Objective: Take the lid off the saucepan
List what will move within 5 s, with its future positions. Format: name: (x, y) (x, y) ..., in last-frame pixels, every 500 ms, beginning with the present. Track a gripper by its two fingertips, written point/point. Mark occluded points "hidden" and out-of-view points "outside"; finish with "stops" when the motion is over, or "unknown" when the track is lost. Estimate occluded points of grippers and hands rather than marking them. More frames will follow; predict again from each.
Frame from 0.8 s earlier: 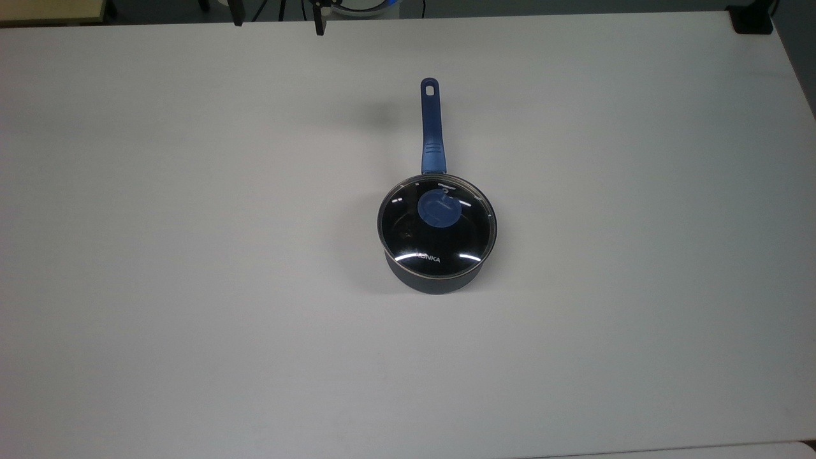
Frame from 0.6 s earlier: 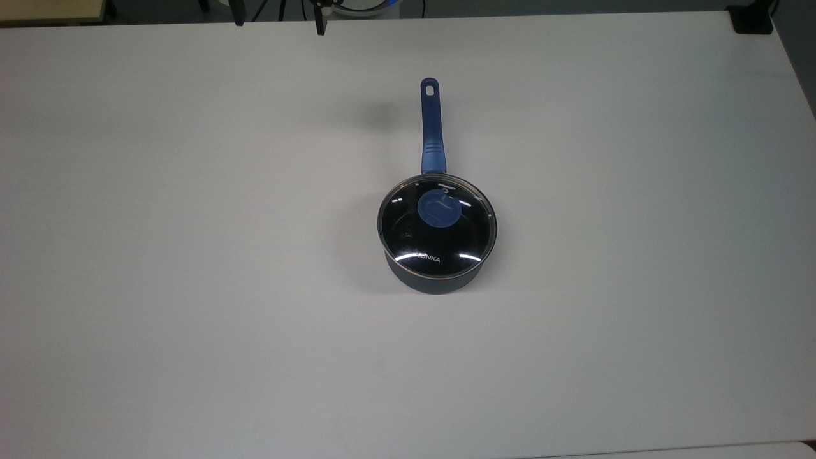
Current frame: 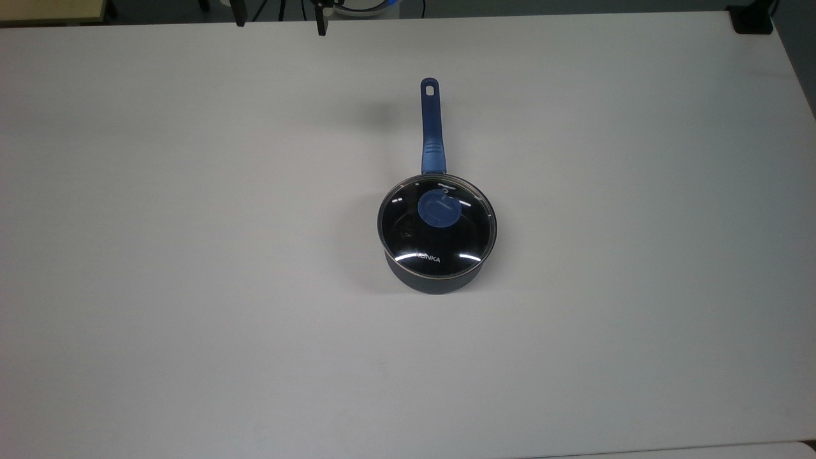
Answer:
glass lid with blue knob: (437, 224) (437, 224) (437, 224) (437, 224) (437, 224) (437, 224) (437, 224) (437, 224) (433, 224) (422, 218) (379, 192)
gripper: (241, 26)/(323, 34) (242, 27)/(324, 36) (240, 30)/(321, 40) (239, 24)/(319, 33) (241, 21)/(321, 27) (306, 87)/(381, 103) (375, 159)/(443, 188) (405, 194)/(464, 224) (413, 201)/(459, 222) (408, 192)/(447, 209) (368, 162)/(408, 181)

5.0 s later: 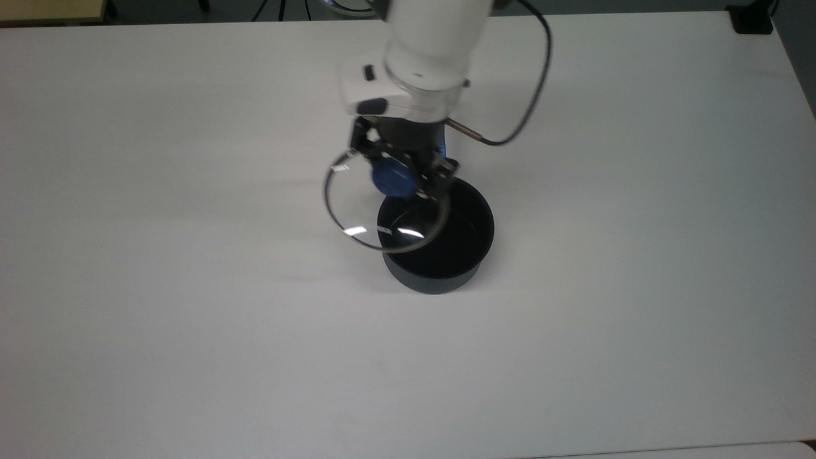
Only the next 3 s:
glass lid with blue knob: (386, 198) (297, 133) (259, 119) (263, 135) stops
gripper: (376, 167)/(417, 186) (277, 110)/(319, 124) (236, 101)/(277, 112) (237, 120)/(281, 128) (223, 97)/(282, 107) outside outside

